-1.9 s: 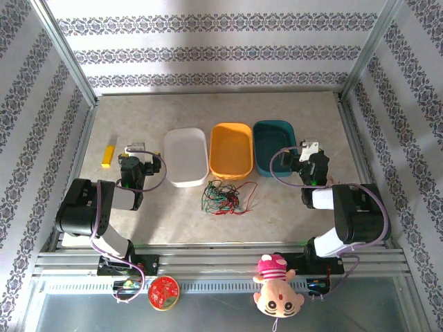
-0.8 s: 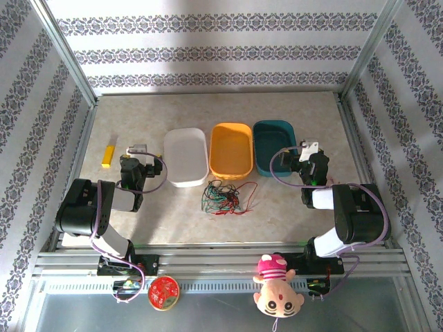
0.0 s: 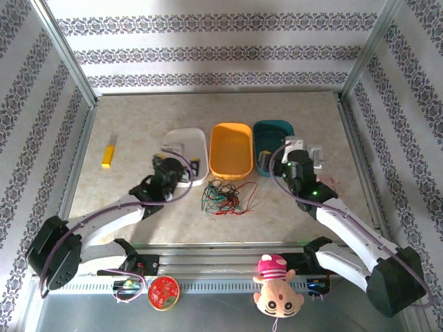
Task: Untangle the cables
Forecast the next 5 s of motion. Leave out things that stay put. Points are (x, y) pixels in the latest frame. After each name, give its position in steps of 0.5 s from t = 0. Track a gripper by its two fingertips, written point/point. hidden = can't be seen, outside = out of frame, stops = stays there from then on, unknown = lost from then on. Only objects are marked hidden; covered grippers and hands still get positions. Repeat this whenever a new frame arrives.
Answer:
red cable: (239, 196) (239, 196) (243, 189) (247, 181) (258, 167) (270, 152) (279, 141) (274, 144) (271, 146) stops
robot's left gripper: (167, 155)/(193, 159) (208, 175)/(231, 187) (215, 182)/(236, 196) (220, 190)/(231, 197) (225, 193)/(231, 197) (225, 192)/(230, 196) (221, 187)/(231, 193) (217, 185)/(228, 191) (212, 179)/(227, 185) (211, 180)/(226, 186) (210, 182)/(225, 188)
robot's right gripper: (266, 152)/(289, 152) (247, 180)/(265, 180) (254, 190)/(254, 190) (261, 170)/(261, 170) (287, 141)/(287, 141) (320, 114)/(320, 114) (290, 124)/(290, 124) (277, 146)/(278, 147) (274, 138)/(286, 141) (237, 198)/(245, 195) (244, 200)/(248, 199)

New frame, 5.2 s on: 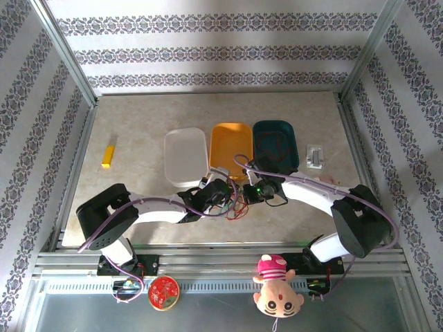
red cable: (237, 205) (251, 179) (273, 149) (282, 141) (276, 155) (276, 154) hidden (278, 155) stops
red cable: (235, 205) (239, 203) (239, 203) (239, 203) (238, 203) (237, 203) (237, 203) (245, 198) (262, 177) (280, 148) (279, 141)
robot's left gripper: (213, 182)/(227, 188) (227, 187)/(227, 187) (227, 187)/(227, 187) (226, 187)/(226, 187) (224, 188)/(224, 188) stops
robot's right gripper: (245, 198)/(245, 198) (265, 171)/(265, 171) (300, 136)/(300, 136) (289, 136)/(289, 136) (282, 148)/(294, 153) (282, 162)/(294, 166) (243, 200)/(254, 199) (251, 201)/(251, 201) (278, 174)/(278, 174) (310, 147)/(310, 147) (291, 138)/(296, 142)

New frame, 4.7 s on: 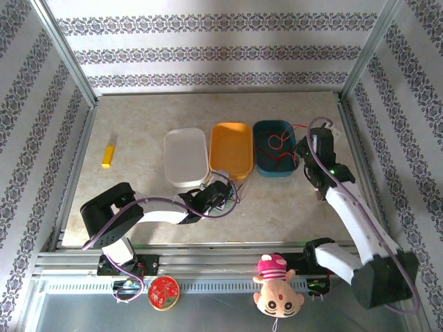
red cable: (285, 138) (274, 144) (275, 145) stops
green cable: (221, 199) (221, 199) (221, 199) (221, 200) (228, 199) (239, 196) (260, 183) (282, 169) (288, 156) (284, 147) (281, 147)
green cable: (223, 203) (223, 203) (222, 203) (221, 204) (225, 204) (233, 205) (237, 203) (241, 201) (250, 197) (258, 195) (258, 196)
black cable bundle: (223, 193) (223, 193) (222, 193) (222, 194) (224, 194) (228, 196) (235, 194) (241, 192) (249, 189) (254, 188) (254, 188)
robot's left gripper: (221, 188)/(221, 188) (221, 188)/(221, 188) (216, 180)/(226, 184) (205, 176)/(219, 179) (214, 179)/(226, 183) (227, 185)/(227, 185) (220, 185)/(220, 185) (217, 189)/(217, 189) (210, 191)/(210, 191) (216, 192)/(216, 192) (222, 190)/(222, 190)
robot's right gripper: (308, 141)/(308, 141) (285, 142)/(293, 149) (258, 158)/(267, 160) (230, 193)/(238, 191) (235, 190)/(235, 190) (249, 186)/(249, 186) (284, 168)/(284, 168) (320, 154)/(320, 154) (346, 143)/(346, 143) (287, 137)/(287, 137) (291, 138)/(291, 138)

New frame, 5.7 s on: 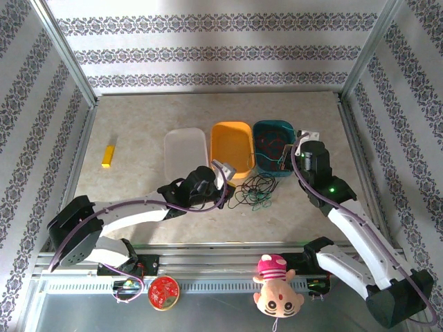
green cable: (276, 147) (293, 142) (279, 134) (242, 141) (234, 144) (234, 145) (234, 147) (235, 147) (236, 149) (238, 150) (240, 142)
green cable: (259, 199) (253, 201) (245, 202) stops
black cable bundle: (255, 189) (248, 192) (240, 193) stops
robot's left gripper: (235, 188)/(235, 188) (221, 194)/(221, 194) (209, 189)/(209, 189) (208, 190)/(208, 190) (208, 190)/(208, 190) (208, 190)/(208, 190) (209, 191)/(209, 191) (208, 146)/(228, 157) (233, 142)/(250, 149) (233, 148)/(241, 150) (240, 146)/(240, 146)
robot's right gripper: (289, 147)/(289, 147) (307, 146)/(307, 146) (291, 138)/(291, 138) (259, 134)/(259, 134) (234, 147)/(240, 149) (242, 137)/(255, 139) (252, 172)/(264, 172) (264, 162)/(276, 164) (274, 163)/(285, 166) (276, 167)/(287, 170) (276, 167)/(288, 170)

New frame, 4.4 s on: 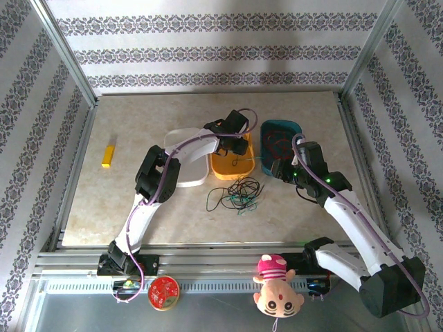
green cable: (237, 151) (240, 143) (236, 133) (227, 134) (233, 150) (235, 156) stops
robot's left gripper: (233, 146)/(242, 149) (238, 151)/(238, 151) (238, 120)/(238, 120) (219, 135)/(219, 135) (238, 152)/(238, 152) (234, 159)/(234, 159) (229, 136)/(245, 152) (215, 187)/(228, 197) (225, 185)/(233, 192) (234, 192)/(234, 192) (233, 193)/(233, 193)
robot's right gripper: (276, 167)/(287, 170) (276, 167)/(287, 170) (276, 169)/(287, 172) (276, 169)/(287, 172) (276, 169)/(287, 172) (276, 169)/(288, 172) (269, 173)/(280, 175) (249, 200)/(259, 200) (245, 198)/(255, 198) (253, 195)/(255, 195) (247, 204)/(257, 203)

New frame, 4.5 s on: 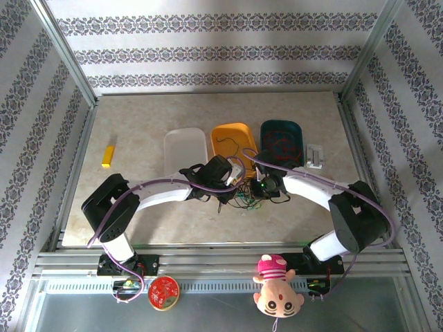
green cable: (249, 201) (248, 199) (247, 198) (248, 194) (254, 192) (259, 190) (265, 188) (256, 182) (267, 176) (262, 182) (265, 181)
robot's left gripper: (234, 192)/(234, 193) (233, 193)/(233, 193) (232, 194)/(233, 194) (227, 192)/(227, 192) (223, 192)/(223, 193) (217, 195)/(217, 195) (213, 200)/(214, 200) (221, 197)/(221, 197) (218, 201)/(218, 201) (218, 202)/(218, 202) (223, 202)/(223, 202)
robot's right gripper: (254, 195)/(255, 195) (247, 204)/(257, 203) (250, 210)/(254, 209) (267, 198)/(267, 198) (305, 187)/(305, 187) (326, 192)/(326, 192) (305, 182)/(305, 182) (282, 164)/(283, 164) (315, 158)/(315, 158) (299, 160)/(299, 160) (295, 163)/(295, 163)

